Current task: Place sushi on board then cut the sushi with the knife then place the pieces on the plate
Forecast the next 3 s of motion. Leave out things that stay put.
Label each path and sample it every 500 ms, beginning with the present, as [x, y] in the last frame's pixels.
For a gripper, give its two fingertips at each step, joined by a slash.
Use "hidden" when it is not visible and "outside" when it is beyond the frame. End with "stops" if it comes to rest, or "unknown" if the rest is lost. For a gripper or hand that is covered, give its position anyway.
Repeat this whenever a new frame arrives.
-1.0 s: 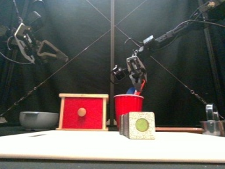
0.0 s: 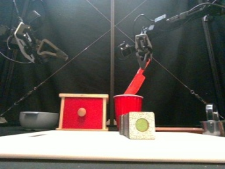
red plastic knife: [136, 81] [139, 70] [141, 59] [142, 53] [138, 65] [131, 77] [128, 80]
left gripper: [67, 59]/[47, 61] [68, 52]/[47, 57] [68, 45]/[48, 52] [71, 44]/[51, 52] [84, 60]/[68, 64] [101, 73]/[89, 75] [105, 82]/[94, 86]
right gripper: [143, 69]/[142, 68] [150, 60]/[149, 60] [157, 50]/[157, 51] [162, 45]/[162, 47] [160, 57]/[160, 59] [155, 68]/[156, 69] [153, 70]/[154, 71]

